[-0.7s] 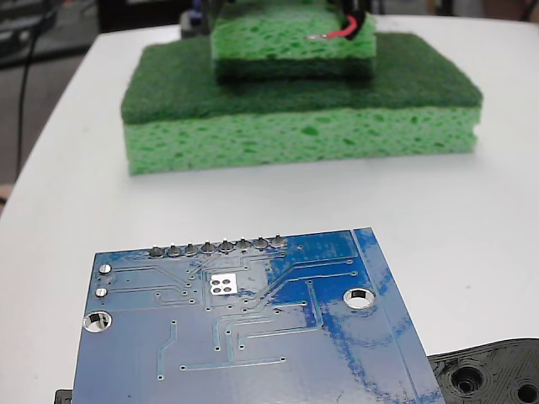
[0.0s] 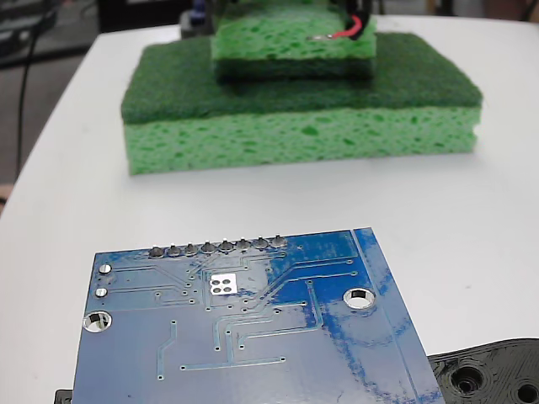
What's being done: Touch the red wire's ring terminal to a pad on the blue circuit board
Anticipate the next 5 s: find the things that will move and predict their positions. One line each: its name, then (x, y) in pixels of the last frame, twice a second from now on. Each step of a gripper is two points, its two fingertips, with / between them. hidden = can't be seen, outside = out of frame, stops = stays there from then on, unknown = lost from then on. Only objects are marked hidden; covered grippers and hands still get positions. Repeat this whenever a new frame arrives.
red wire with ring terminal: (341, 33) hidden hidden hidden (250, 115) (261, 182) (259, 202) (258, 222) (261, 237) stops
black robot gripper: (214, 31)/(356, 35) outside outside outside (15, 121)/(260, 62) (25, 183)/(261, 112) (29, 202)/(258, 131) (34, 222)/(255, 150) (38, 242)/(256, 167) stops

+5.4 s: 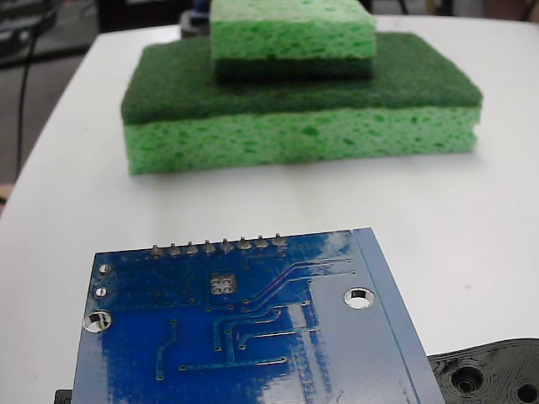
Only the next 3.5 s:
black robot gripper: outside outside (204, 20)/(345, 23) (205, 32)/(347, 36) (208, 31)/(351, 35) (212, 31)/(354, 35) stops

